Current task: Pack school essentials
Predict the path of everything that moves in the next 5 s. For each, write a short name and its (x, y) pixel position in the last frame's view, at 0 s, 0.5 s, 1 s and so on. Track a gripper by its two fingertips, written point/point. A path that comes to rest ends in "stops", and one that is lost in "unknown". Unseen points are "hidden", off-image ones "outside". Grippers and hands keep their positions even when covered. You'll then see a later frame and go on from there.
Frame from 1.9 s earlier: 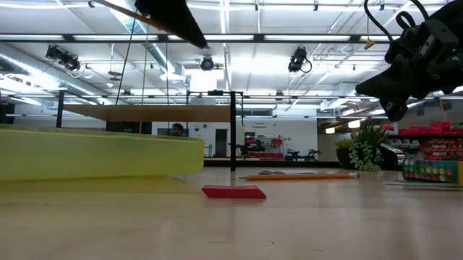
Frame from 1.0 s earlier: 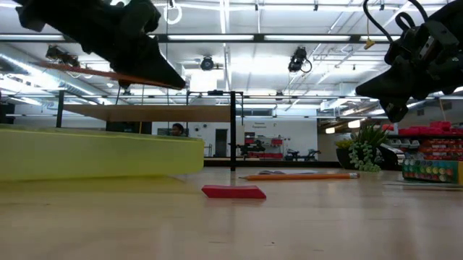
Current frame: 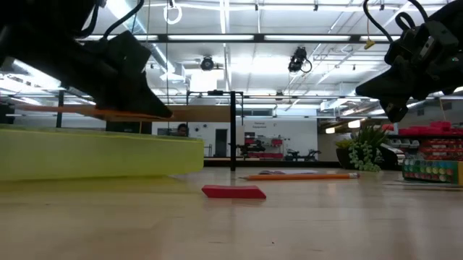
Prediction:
orange pencil: (91, 112) (91, 124) (91, 126) (91, 126) hidden hidden hidden hidden hidden hidden hidden
left gripper: (172, 115)/(168, 117) (175, 124)/(171, 127) (175, 125)/(171, 128) (175, 125)/(171, 128) (176, 131)/(172, 133) (177, 137)/(172, 139) (176, 143)/(172, 145) (175, 148)/(168, 148) (174, 150)/(164, 149) (179, 137)/(170, 140) (211, 124)/(200, 127)

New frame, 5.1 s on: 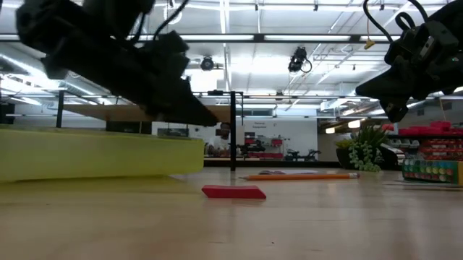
orange pencil: (300, 176) (300, 176) (300, 176) (300, 176) (300, 176) (303, 174) (313, 167) (316, 155) (314, 120) (299, 89) (269, 63)
left gripper: (218, 122)/(207, 125) (282, 137)/(268, 139) (345, 157)/(325, 158) (361, 172)/(341, 171) (367, 177)/(352, 176) (370, 175)/(362, 174) (381, 169)/(374, 169) (383, 160)/(377, 160) (380, 123)/(375, 124) (366, 97)/(360, 99) (337, 76)/(332, 78)

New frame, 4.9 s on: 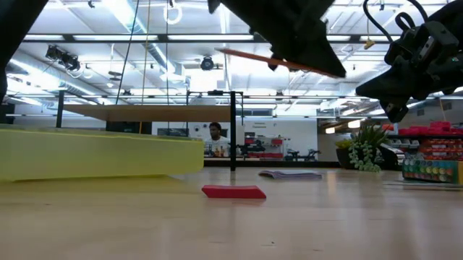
orange pencil: (278, 62) (235, 66) (154, 74) (111, 98) (87, 114) (88, 129) (88, 130) hidden hidden hidden hidden
left gripper: (346, 74)/(341, 77) (302, 83)/(297, 85) (229, 84)/(224, 87) (188, 103)/(184, 105) (171, 111)/(166, 114) (174, 127)/(169, 130) (174, 128)/(169, 131) (175, 133)/(170, 135) (176, 138)/(171, 140) stops

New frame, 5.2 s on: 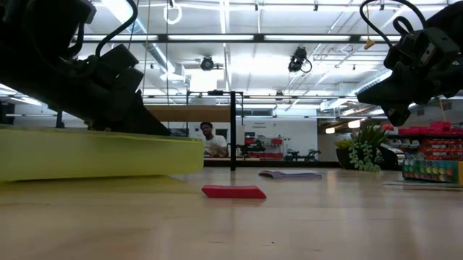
left gripper: (176, 139)/(171, 141) (176, 139)/(171, 141) (197, 122)/(190, 126) (219, 105)/(210, 111) (244, 95)/(233, 103) (301, 89)/(286, 99) (367, 107)/(348, 116) (444, 133)/(420, 140) (462, 150)/(456, 153) (462, 183)/(458, 183) (462, 190)/(461, 189)

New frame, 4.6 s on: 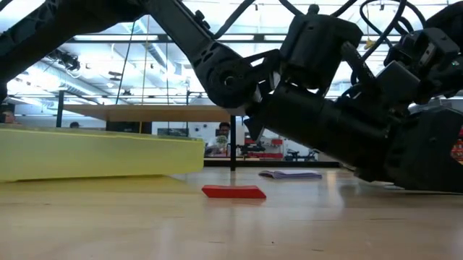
green-handled scissors: (450, 186) (450, 186) (450, 186) (451, 185) (454, 182) (459, 149) (457, 103) (433, 63) (416, 73) (354, 86) (255, 96)
left gripper: (462, 190)/(459, 188) (462, 190)/(461, 189) (462, 190)/(462, 190) (462, 189)/(462, 189) (462, 186)/(462, 186) (462, 149)/(462, 152) (462, 100)/(462, 103) (430, 57)/(422, 66) (405, 66)/(396, 74) (338, 78)/(329, 85) (241, 90)/(233, 96)

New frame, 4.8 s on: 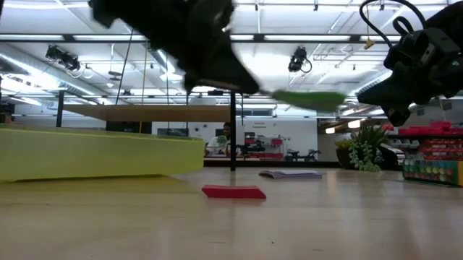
green-handled scissors: (275, 95) (225, 98) (175, 102) (133, 110) (91, 118) (101, 123) hidden hidden hidden hidden hidden
yellow plastic pencil box: (95, 154) (95, 154) (95, 154) (95, 154) (95, 154) (96, 156) (97, 165) stops
left gripper: (260, 88)/(252, 94) (213, 92)/(205, 99) (167, 96)/(159, 105) (126, 104)/(118, 112) (85, 112)/(77, 120) (95, 118)/(87, 128) (102, 118)/(94, 132) (169, 111)/(158, 121) (263, 119)/(238, 129) (357, 126)/(318, 137) (430, 137)/(377, 149)

